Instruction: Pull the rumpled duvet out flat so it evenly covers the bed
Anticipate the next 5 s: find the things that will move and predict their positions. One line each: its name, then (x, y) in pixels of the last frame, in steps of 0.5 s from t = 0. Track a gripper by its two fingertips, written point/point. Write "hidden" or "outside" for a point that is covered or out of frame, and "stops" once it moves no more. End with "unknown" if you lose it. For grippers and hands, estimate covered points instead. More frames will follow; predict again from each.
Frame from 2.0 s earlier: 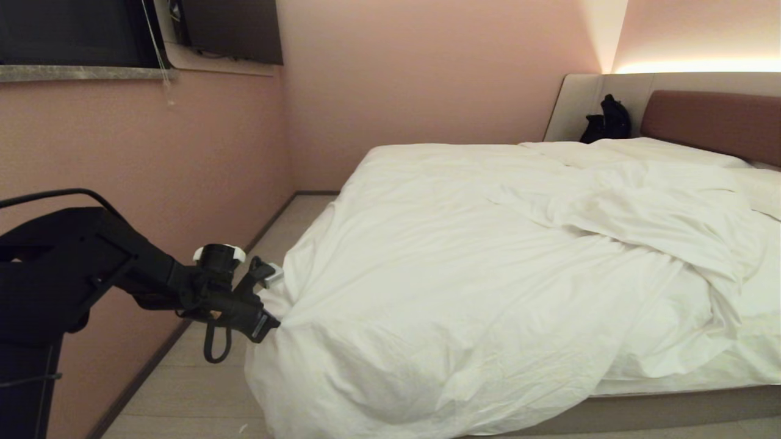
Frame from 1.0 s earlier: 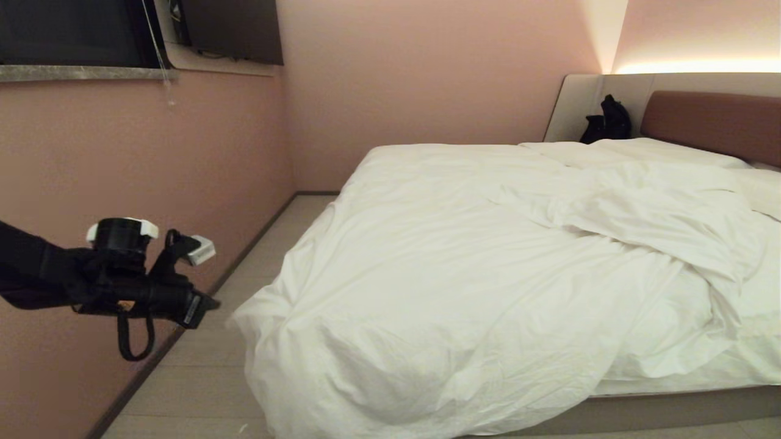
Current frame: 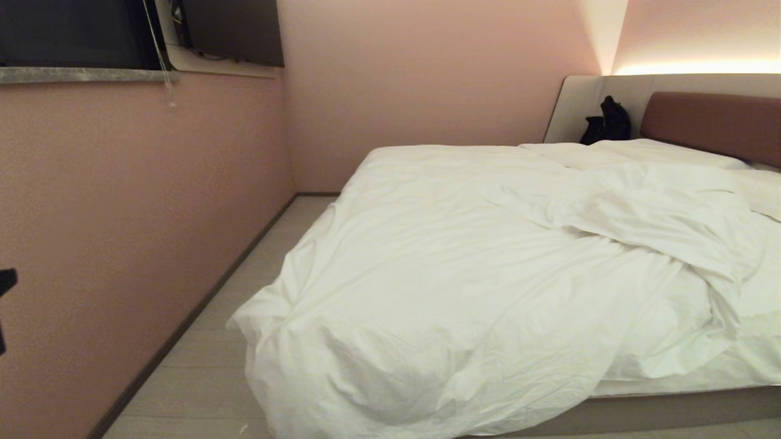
robot's left gripper: (20, 270)/(24, 270) outside outside outside outside outside outside outside stops

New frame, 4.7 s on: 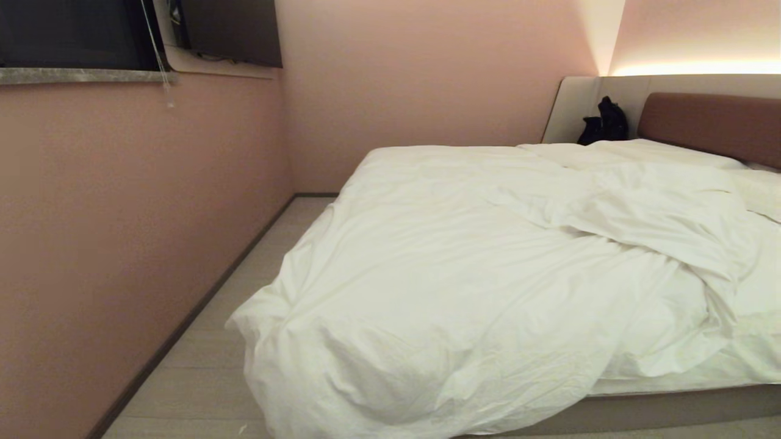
white duvet: (482, 276) (463, 276) (434, 276) (403, 277) (371, 277) (340, 277) (314, 277) (294, 277) stops

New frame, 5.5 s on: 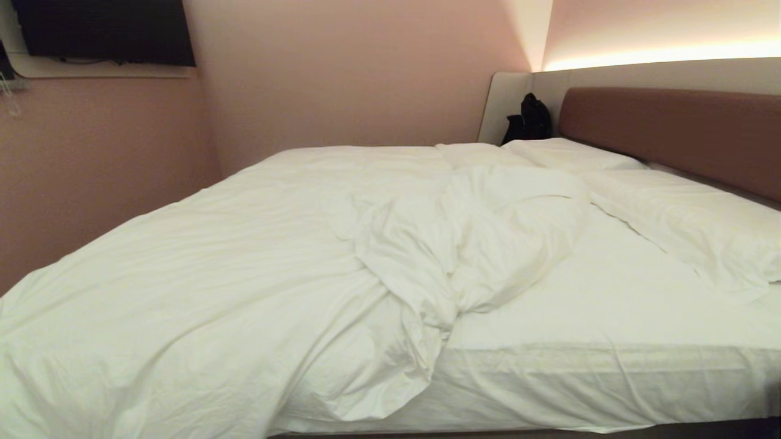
robot's right gripper: outside outside outside outside outside outside (723, 191)/(723, 191) (612, 183)/(612, 183) (537, 198)/(538, 198) (496, 213)/(496, 213) (470, 234)/(470, 234)

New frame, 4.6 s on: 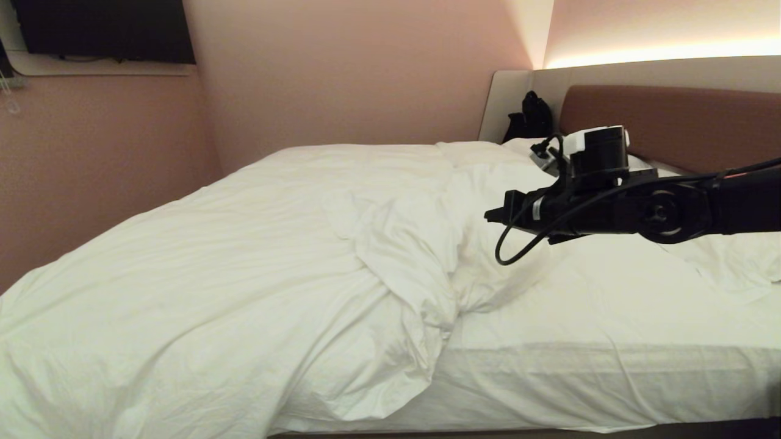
white duvet: (288, 290) (288, 290) (288, 290) (288, 290) (288, 290) (288, 290) (288, 290) (289, 290) (290, 290) (294, 291) (304, 295)
robot's right gripper: (488, 217)/(488, 217) (468, 236)/(468, 236) (446, 241)/(466, 242) (419, 255)/(456, 251) (419, 266)/(462, 258) (413, 262)/(457, 253) (419, 272)/(458, 264) (433, 273)/(445, 270) (441, 265)/(445, 264) (461, 257)/(466, 257) (499, 274)/(504, 273)

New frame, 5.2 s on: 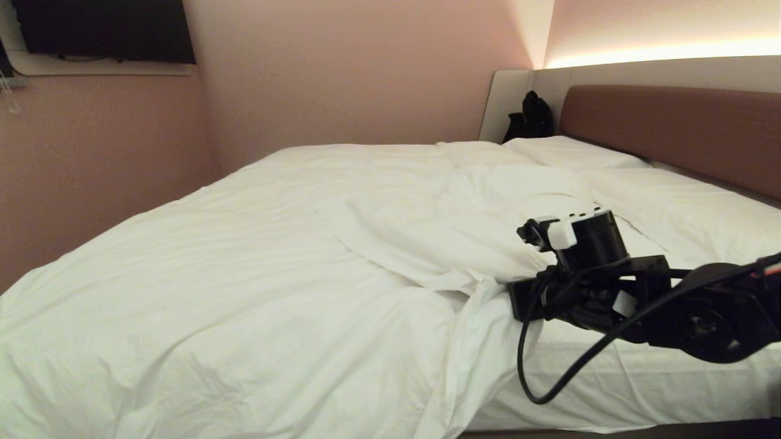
white duvet: (309, 296) (319, 299) (327, 302) (330, 302) (326, 302) stops
robot's right gripper: (518, 287)/(524, 286) (557, 329)/(563, 327) (580, 367)/(587, 366) (588, 390)/(595, 389) (571, 396)/(611, 391) (549, 340)/(606, 335) (558, 251)/(608, 247) (520, 204)/(520, 204) (453, 203)/(453, 203) (420, 237)/(420, 237) (406, 255)/(406, 255)

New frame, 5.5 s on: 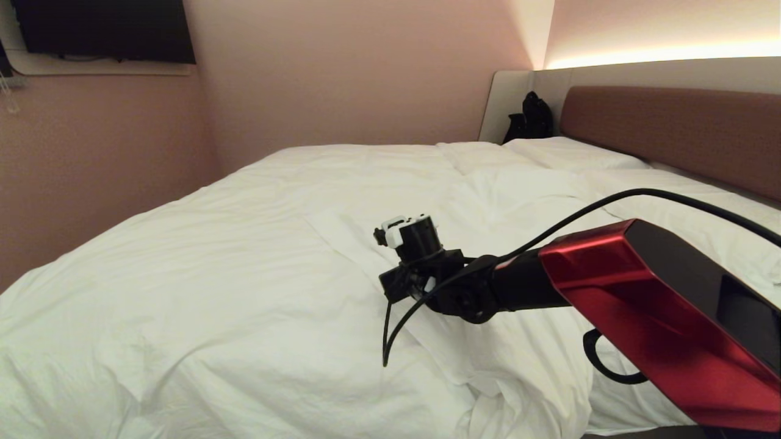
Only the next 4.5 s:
robot's right gripper: (402, 268)/(402, 268) (402, 274)/(403, 274) (403, 276)/(405, 275) (390, 280)/(416, 266) (384, 282)/(420, 263) (377, 290)/(417, 267) (377, 298)/(416, 271) (389, 299)/(425, 271) (401, 283)/(435, 257) (411, 273)/(446, 249)

